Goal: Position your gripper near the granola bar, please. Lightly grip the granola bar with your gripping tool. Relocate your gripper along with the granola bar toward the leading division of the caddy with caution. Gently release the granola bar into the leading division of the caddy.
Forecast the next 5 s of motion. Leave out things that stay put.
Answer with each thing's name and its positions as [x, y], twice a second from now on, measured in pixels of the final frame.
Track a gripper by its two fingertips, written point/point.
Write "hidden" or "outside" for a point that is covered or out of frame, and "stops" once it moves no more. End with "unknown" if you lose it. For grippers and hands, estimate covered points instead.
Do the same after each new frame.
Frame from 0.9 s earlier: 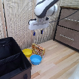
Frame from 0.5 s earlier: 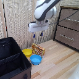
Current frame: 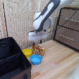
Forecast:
granola bar box: [38, 51] [38, 51] [38, 51] [38, 51] [40, 43] [42, 34] [42, 31] [41, 29] [35, 31] [29, 33] [24, 37]
blue bowl: [36, 60] [36, 60] [34, 60] [32, 60] stops
gripper: [42, 43]/[35, 44] [42, 49]/[36, 51] [41, 49]/[36, 50] [39, 49]/[38, 49] [40, 40]/[38, 41] [43, 32]/[41, 32] [45, 26]/[43, 26] [42, 26]/[40, 26] [37, 28]/[35, 27] [33, 29]/[30, 29] [27, 33]/[24, 32]

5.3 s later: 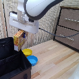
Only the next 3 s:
granola bar box: [20, 40] [17, 43] [13, 47] [11, 55] [12, 63] [12, 71] [11, 72]
gripper: [24, 36]/[22, 35] [21, 38]/[18, 37] [17, 42]/[14, 41] [12, 48]/[10, 47] [8, 51]/[7, 49] [13, 47]/[11, 44] [15, 46]/[11, 41]

